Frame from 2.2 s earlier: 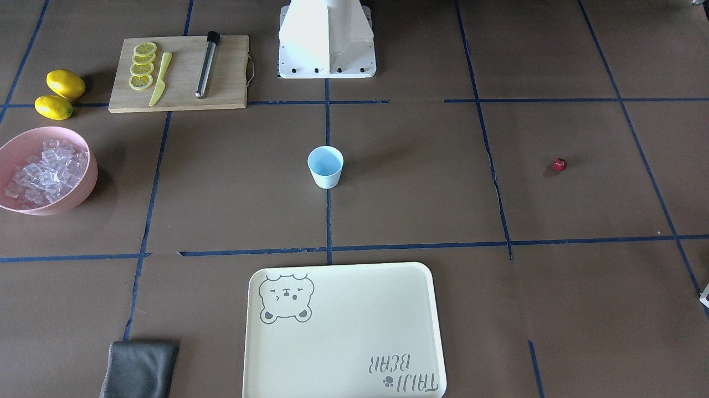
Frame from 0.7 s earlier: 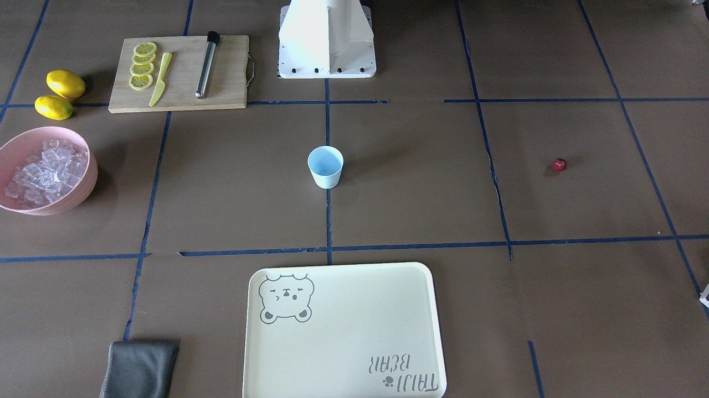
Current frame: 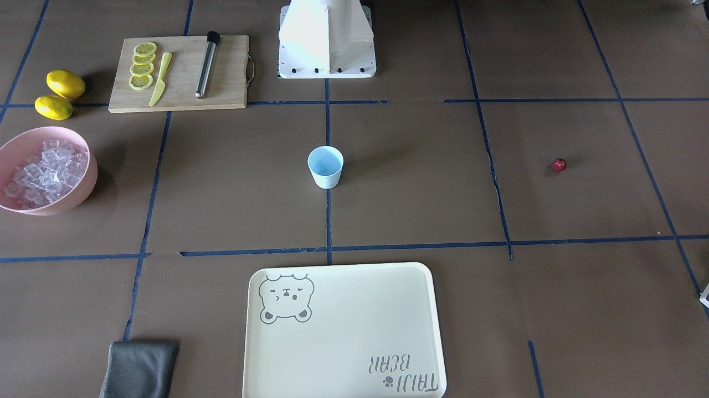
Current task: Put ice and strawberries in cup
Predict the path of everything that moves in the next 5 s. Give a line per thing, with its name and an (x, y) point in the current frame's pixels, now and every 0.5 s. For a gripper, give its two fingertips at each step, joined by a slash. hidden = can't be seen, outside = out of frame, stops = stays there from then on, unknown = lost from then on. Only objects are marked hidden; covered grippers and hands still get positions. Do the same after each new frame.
clear ice cube: (50, 155) (50, 155) (50, 155) (50, 155) (50, 155) (50, 155) (50, 155) (50, 155) (75, 157) (105, 159) (135, 162)
robot's right gripper: outside (40, 154)/outside (56, 154)/(12, 160) (64, 149)/(20, 155) (68, 151)/(32, 156) (68, 153)/(33, 158) (66, 155)/(31, 160) (59, 157)/(45, 159) (59, 154)/(46, 157) (55, 159)/(40, 162) (130, 164)/(116, 168)

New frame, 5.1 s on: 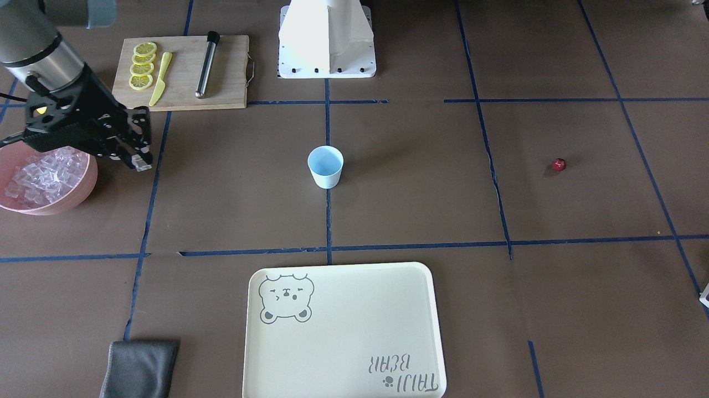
clear ice cube: (141, 163) (275, 149) (324, 149) hidden hidden hidden hidden hidden hidden hidden hidden
robot's right gripper: (157, 161)/(142, 165) (287, 149)/(274, 151) (338, 151)/(326, 153) (337, 152)/(325, 153) (344, 149)/(316, 152) (317, 156)/(271, 163) (248, 162)/(199, 174) (227, 160)/(177, 173) (130, 154)/(79, 173) (50, 143)/(1, 165) (41, 154)/outside

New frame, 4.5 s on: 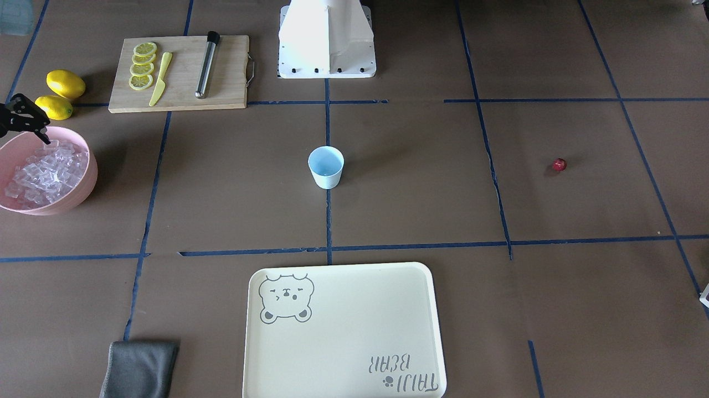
clear ice cube: (31, 172) (31, 172) (31, 172) (31, 173) (30, 173) (29, 173) (29, 178) (31, 187) (145, 175) (282, 161) (304, 156)
robot's right gripper: (48, 143)/outside (41, 155)/outside (48, 158)/(4, 180) (53, 161)/(10, 182) (52, 165)/(18, 181) (43, 172)/(32, 178) (19, 174)/(6, 180) (27, 184)/(13, 189) (162, 186)/(149, 189) (293, 165)/(281, 167) (326, 153)/(316, 154)

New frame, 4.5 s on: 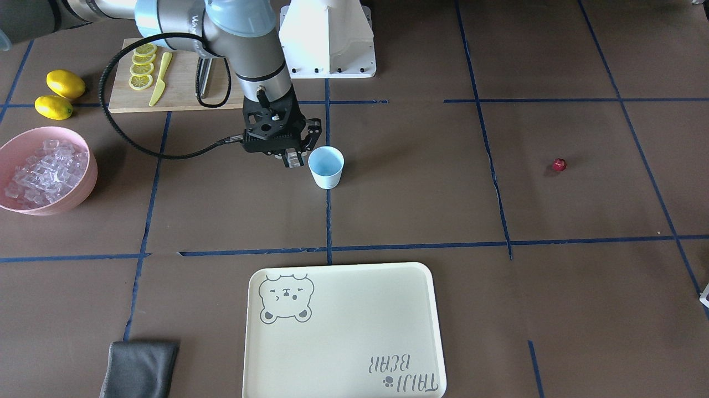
clear ice cube: (294, 159) (305, 155) (317, 151) hidden hidden hidden hidden hidden hidden hidden hidden
robot's right gripper: (299, 163)/(288, 165) (327, 153)/(316, 154) (330, 153)/(319, 154) (338, 152)/(311, 154) (343, 150)/(303, 153) (307, 155)/(264, 162) (200, 152)/(153, 165) (97, 150)/(48, 169) (52, 155)/(6, 178) (53, 163)/(9, 183) (65, 167)/(22, 186)

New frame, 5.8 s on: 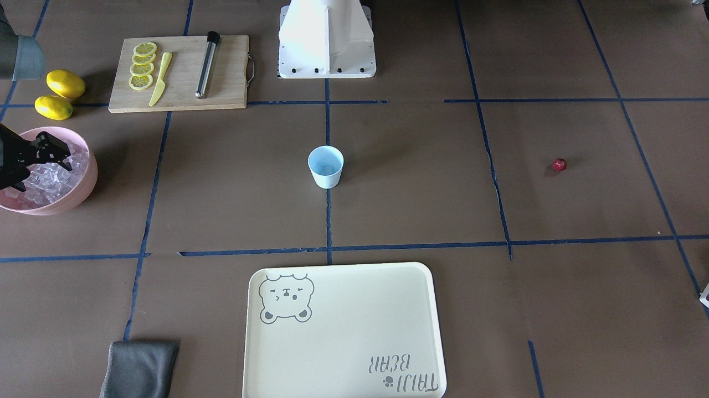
clear ice cube: (47, 179) (47, 179) (41, 183) (34, 187) (43, 190) (145, 189) (244, 168) (297, 157) (327, 155) hidden hidden
robot's right gripper: (70, 169)/(27, 188) (67, 173)/(35, 186) (60, 177)/(48, 183) (44, 178)/(31, 183) (44, 190)/(30, 196) (145, 192)/(131, 197) (261, 168)/(249, 171) (318, 160)/(306, 162) (335, 160)/(323, 161) (335, 159)/(322, 161) (348, 153)/(309, 158)

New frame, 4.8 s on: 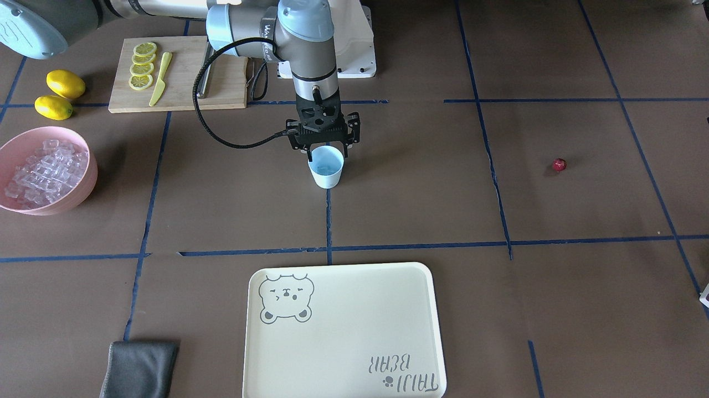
robot's left gripper: outside outside outside outside outside outside (688, 164)/(645, 152) (607, 163)/(566, 162) (577, 164)/(539, 164) (582, 171)/(546, 170) (577, 170)/(543, 167)
robot's right gripper: (344, 156)/(314, 159) (337, 162)/(295, 166) (252, 174)/(201, 184) (69, 186)/(9, 206) outside outside outside stops

